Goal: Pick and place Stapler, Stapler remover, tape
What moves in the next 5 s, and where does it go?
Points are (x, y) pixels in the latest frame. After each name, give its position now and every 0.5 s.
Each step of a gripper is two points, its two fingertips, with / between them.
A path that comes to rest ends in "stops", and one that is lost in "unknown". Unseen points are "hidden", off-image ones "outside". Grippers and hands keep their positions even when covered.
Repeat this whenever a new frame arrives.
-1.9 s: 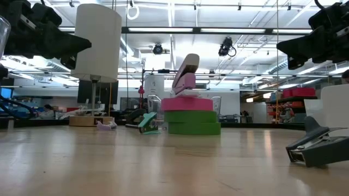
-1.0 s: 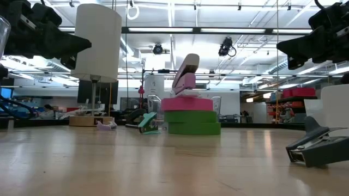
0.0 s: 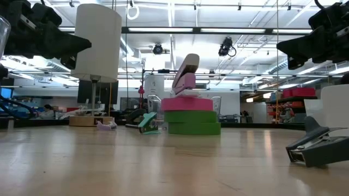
robot's right gripper: (278, 47)/(276, 48) (278, 47)/(276, 48) (278, 47)/(276, 48) (278, 47)/(276, 48) (278, 47)/(276, 48) (278, 47)/(276, 48) (278, 47)/(276, 48) (280, 25)/(278, 27) outside outside outside

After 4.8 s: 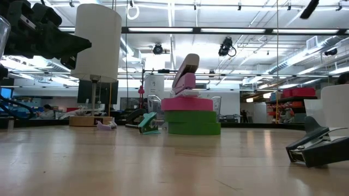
robot's right gripper: outside outside outside outside outside outside outside (194, 7)/(194, 7) (197, 18)/(193, 15) (202, 15)/(187, 8) (200, 40)/(181, 33)

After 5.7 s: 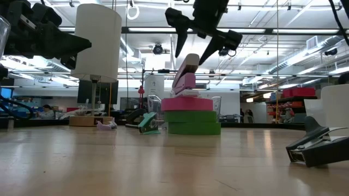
pink stapler: (185, 77) (185, 77) (185, 77) (185, 78) (183, 78) (182, 76) (174, 53) (174, 40) (177, 54) (181, 73) (184, 93)
robot's right gripper: (198, 66)/(177, 58) (199, 83)/(178, 73) (195, 82)/(174, 72) (189, 87)/(174, 79) (186, 86)/(176, 80) (186, 83)/(176, 77) (180, 56)/(172, 50) (176, 39)/(173, 34) (182, 45)/(183, 43) (185, 71)/(185, 69) (187, 94)/(187, 92)

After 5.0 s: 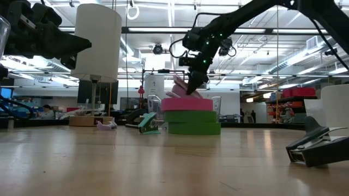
pink stapler: (184, 93) (185, 101) (186, 108) hidden hidden hidden hidden hidden hidden hidden hidden
robot's right gripper: (187, 94)/(187, 92) (187, 103)/(186, 101) (187, 109)/(186, 107) (187, 110)/(186, 107) (187, 99)/(186, 96) (187, 71)/(187, 67) (191, 42)/(191, 39) (190, 32)/(188, 30) (188, 22)/(183, 20) (192, 16)/(185, 17) (196, 12)/(188, 15)

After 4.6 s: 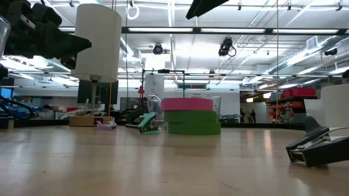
robot's right gripper: (195, 16)/(188, 18) (200, 12)/(191, 16) outside outside outside outside/(283, 20) outside/(275, 56) outside/(273, 84) outside/(272, 120) outside/(284, 141) outside/(288, 147)

